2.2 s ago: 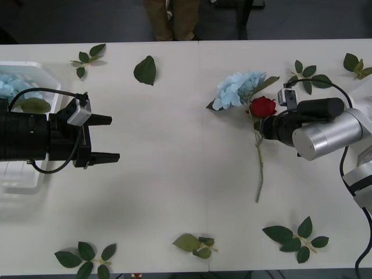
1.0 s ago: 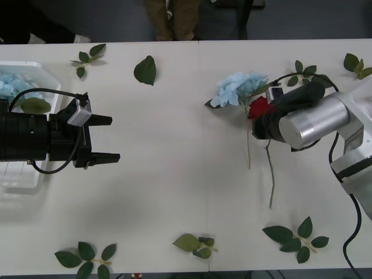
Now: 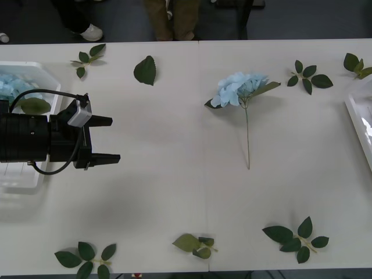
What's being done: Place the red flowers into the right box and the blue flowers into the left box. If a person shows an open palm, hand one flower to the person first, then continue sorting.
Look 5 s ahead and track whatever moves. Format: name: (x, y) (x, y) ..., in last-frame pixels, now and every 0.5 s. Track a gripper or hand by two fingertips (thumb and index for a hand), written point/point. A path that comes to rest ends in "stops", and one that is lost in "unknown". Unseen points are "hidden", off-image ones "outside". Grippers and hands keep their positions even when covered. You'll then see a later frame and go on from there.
blue hydrangea flower: (243, 117) (243, 117) (243, 117) (243, 117) (243, 117) (243, 117) (243, 118) (241, 116) (242, 107) (249, 89) (256, 71)
robot's right gripper: outside outside outside outside (301, 94)/(324, 94) (243, 123)/(264, 119) (231, 117)/(251, 113) (238, 112)/(239, 112) (247, 101)/(247, 101) (280, 74)/(281, 74) (272, 73)/(272, 73)

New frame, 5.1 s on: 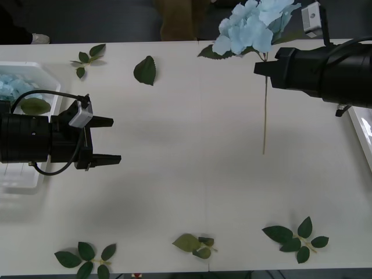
blue hydrangea flower: (257, 67) (221, 46) (207, 48) (229, 37) (228, 26) (222, 16) (215, 5) hidden hidden hidden hidden
human hand: outside (166, 56)/(189, 78) (160, 60)/(182, 83) (189, 47)/(176, 79) (203, 37)/(186, 70) (214, 28)/(201, 60) (224, 19)/(215, 50) outside outside outside outside
robot's right gripper: (258, 67)/(258, 67) (217, 23)/(217, 23) (200, 39)/(200, 39) (222, 31)/(222, 32) outside outside outside outside (255, 71)/(284, 70) (229, 124)/(251, 108) (231, 140)/(239, 111)

